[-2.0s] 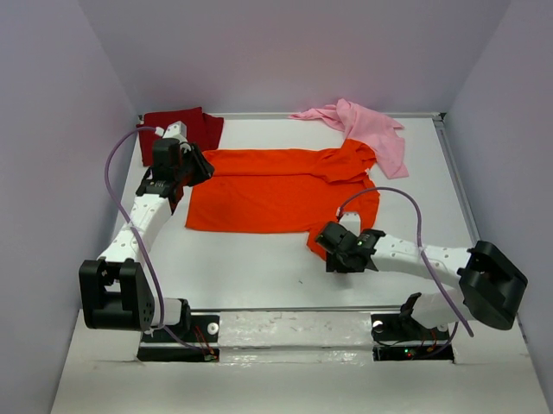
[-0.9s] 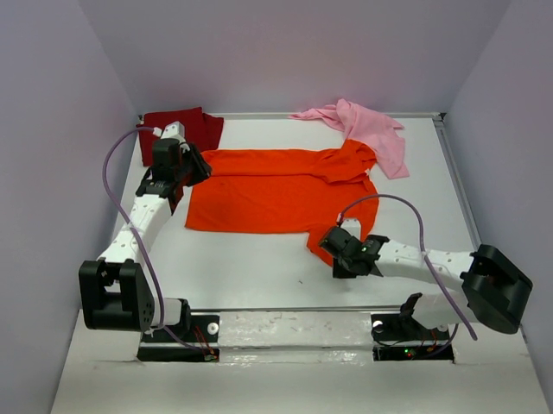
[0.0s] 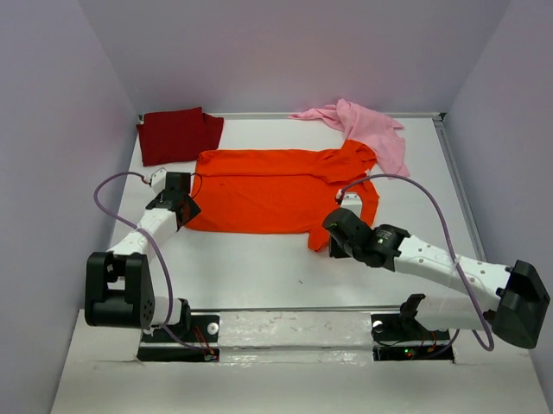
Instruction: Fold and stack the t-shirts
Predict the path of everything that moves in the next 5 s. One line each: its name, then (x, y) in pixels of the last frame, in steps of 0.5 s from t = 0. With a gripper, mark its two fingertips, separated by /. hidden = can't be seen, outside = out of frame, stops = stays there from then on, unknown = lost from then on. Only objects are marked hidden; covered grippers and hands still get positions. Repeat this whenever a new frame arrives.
orange t-shirt: (289, 191) (289, 191) (289, 191) (289, 189) (289, 184) (290, 181) (290, 178) stops
robot's left gripper: (181, 219)/(191, 212) (185, 228)/(194, 222) (195, 219)/(195, 219) (199, 209)/(199, 209) (200, 190)/(200, 190) (196, 181)/(196, 181) (201, 174)/(201, 174) (203, 163)/(203, 163) (201, 161)/(204, 159) (190, 155)/(200, 147) (206, 181)/(216, 173)
robot's right gripper: (331, 244)/(331, 244) (332, 241)/(332, 241) (335, 239)/(335, 239) (352, 211)/(352, 211) (363, 194)/(363, 194) (369, 176)/(369, 176) (364, 168)/(364, 168) (362, 162)/(362, 162) (357, 158)/(370, 157) (351, 157)/(369, 155) (333, 164)/(351, 162)

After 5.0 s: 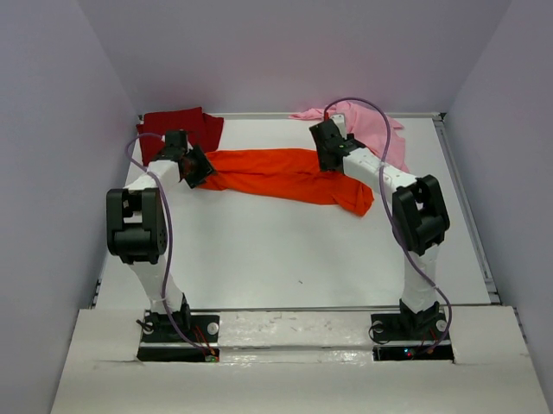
orange t-shirt: (291, 174) (291, 174) (291, 174) (292, 176) (294, 177) (295, 177) (300, 180) stops
robot's left gripper: (206, 181)/(216, 173) (201, 184)/(211, 177) (199, 186)/(210, 179) (196, 184)/(206, 177) (195, 183)/(206, 177) (194, 184)/(204, 177) (178, 191)/(189, 184) (180, 180)/(191, 173) (199, 173)/(210, 167) (205, 175)/(215, 168) (215, 178)/(225, 171)
robot's right gripper: (333, 164)/(351, 162) (334, 184)/(351, 182) (338, 201)/(356, 200) (347, 201)/(364, 201) (361, 204)/(379, 205) (374, 208)/(392, 209) (382, 211)/(400, 211) (377, 193)/(396, 195) (351, 190)/(370, 190) (348, 190)/(366, 190) (346, 191)/(364, 192)

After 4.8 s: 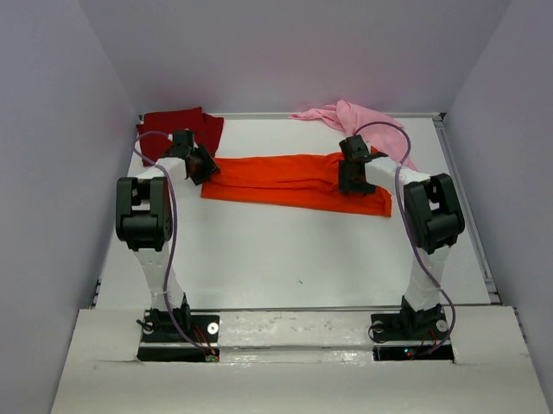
robot's left gripper: (210, 178)/(220, 171) (218, 169)/(228, 162) (213, 159)/(223, 153) (228, 158)/(238, 152) (209, 146)/(221, 142) (200, 151)/(211, 146) stops
robot's right gripper: (347, 192)/(365, 192) (346, 191)/(363, 191) (346, 191)/(364, 191) (337, 191)/(355, 191) (292, 166)/(309, 164) (266, 190)/(282, 185) (262, 194)/(279, 189) (263, 198)/(279, 193) (264, 193)/(281, 187) (263, 187)/(279, 181) (268, 181)/(285, 174)

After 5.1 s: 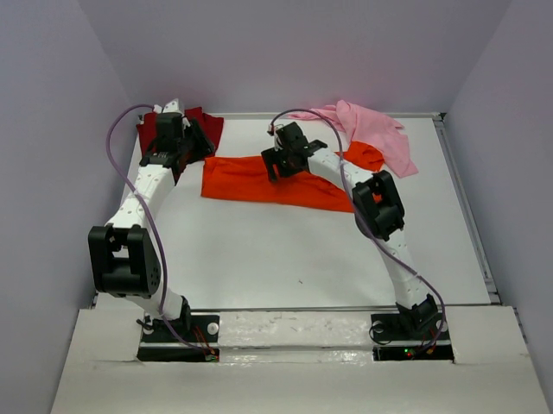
orange t-shirt: (302, 181) (302, 181) (302, 181) (302, 181) (300, 191) (298, 201) (299, 205) (301, 205) (300, 205) (293, 202) (277, 203)
robot's left gripper: (201, 151)/(213, 146) (210, 156)/(221, 151) (230, 168)/(239, 162) (229, 170)/(239, 165) (221, 183)/(232, 178) (230, 226)/(239, 218) (227, 146)/(239, 140) (211, 151)/(225, 146) stops
robot's right gripper: (270, 179)/(287, 172) (279, 176)/(297, 169) (323, 160)/(344, 159) (344, 178)/(364, 179) (335, 168)/(355, 170) (326, 166)/(345, 168) (321, 163)/(339, 165) (323, 158)/(342, 159) (341, 179)/(361, 181) (322, 172)/(341, 173) (292, 158)/(308, 159)

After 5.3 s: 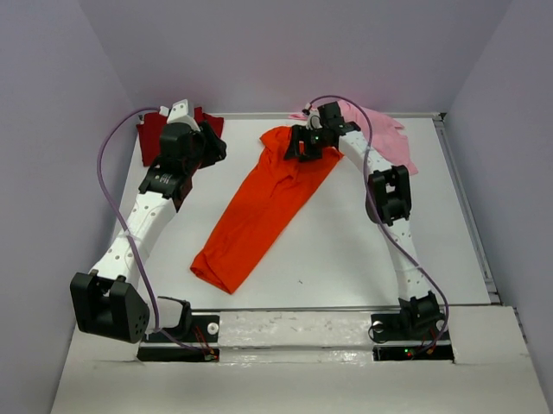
orange t-shirt: (267, 204) (267, 204) (267, 204) (268, 204) (273, 207) (283, 213) (293, 215) (299, 216) (299, 216) (295, 214) (290, 207)
robot's left gripper: (210, 148)/(225, 144) (200, 147)/(215, 141) (160, 152)/(173, 141) (151, 157)/(163, 144) (150, 157)/(163, 144) (152, 157)/(165, 144) (154, 156)/(167, 144) (156, 156)/(169, 144) (156, 154)/(170, 142) stops
robot's right gripper: (284, 160)/(297, 161) (267, 150)/(283, 143) (231, 242)/(245, 230) (214, 275)/(226, 261) (236, 286)/(249, 273) (264, 291)/(280, 279) (295, 286)/(316, 278) (270, 225)/(294, 214) (291, 160)/(314, 156) (279, 176)/(299, 170) (267, 161)/(285, 160)

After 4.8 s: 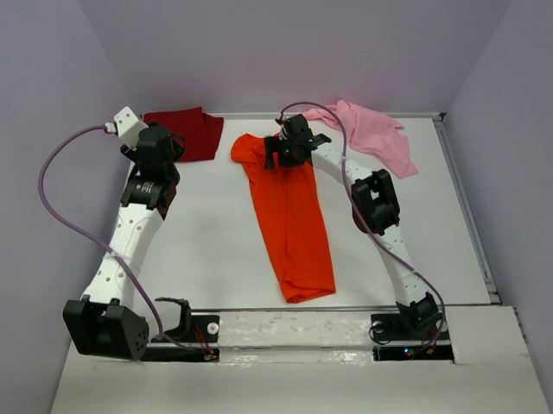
orange t-shirt: (289, 211) (292, 201) (295, 196) (299, 191) (299, 191) (299, 191) (299, 191) (299, 191) (299, 191) stops
robot's left gripper: (152, 151)/(166, 139) (155, 150)/(169, 139) (156, 150)/(170, 139) (202, 152)/(217, 146) (249, 227)/(260, 222) (268, 258)/(279, 255) (282, 263)/(293, 260) (284, 264)/(294, 262) (286, 265)/(286, 265) (285, 270)/(285, 270) (286, 264)/(286, 264)
robot's right gripper: (266, 168)/(284, 165) (277, 151)/(296, 152) (293, 144)/(312, 145) (306, 143)/(325, 146) (335, 233)/(356, 238) (331, 260)/(351, 264) (318, 254)/(336, 258) (316, 269)/(330, 272) (326, 274)/(326, 274) (332, 280)/(332, 280) (331, 270)/(331, 270)

